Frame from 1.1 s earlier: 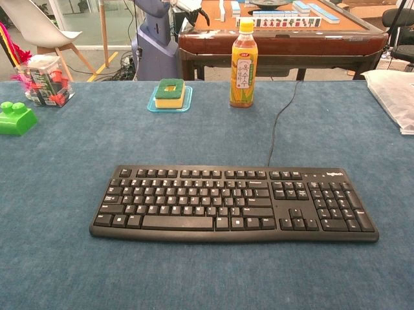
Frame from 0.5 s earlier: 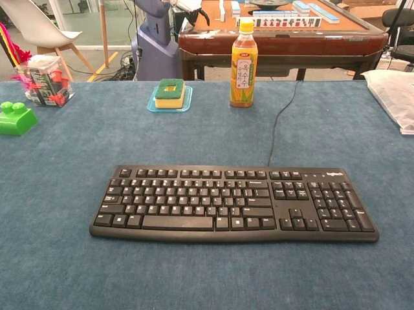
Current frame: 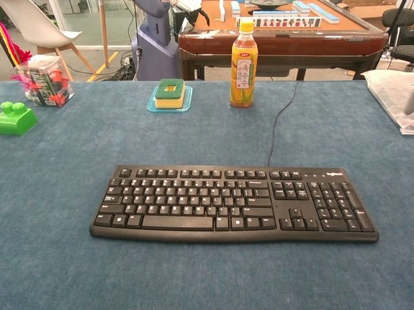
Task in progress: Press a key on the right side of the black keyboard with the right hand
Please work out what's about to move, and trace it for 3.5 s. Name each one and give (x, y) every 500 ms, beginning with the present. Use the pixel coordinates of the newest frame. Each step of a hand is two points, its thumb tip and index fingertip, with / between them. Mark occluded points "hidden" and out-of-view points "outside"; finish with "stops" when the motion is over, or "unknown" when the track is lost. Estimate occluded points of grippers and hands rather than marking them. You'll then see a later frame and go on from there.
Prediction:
white five-fingered robot hand: (413, 115)/(407, 112) (347, 130)/(318, 129) (305, 148)/(283, 151) (294, 159)/(275, 163) (281, 164)/(265, 169) (276, 169)/(260, 173) (293, 149)/(275, 152) (370, 127)/(348, 128)

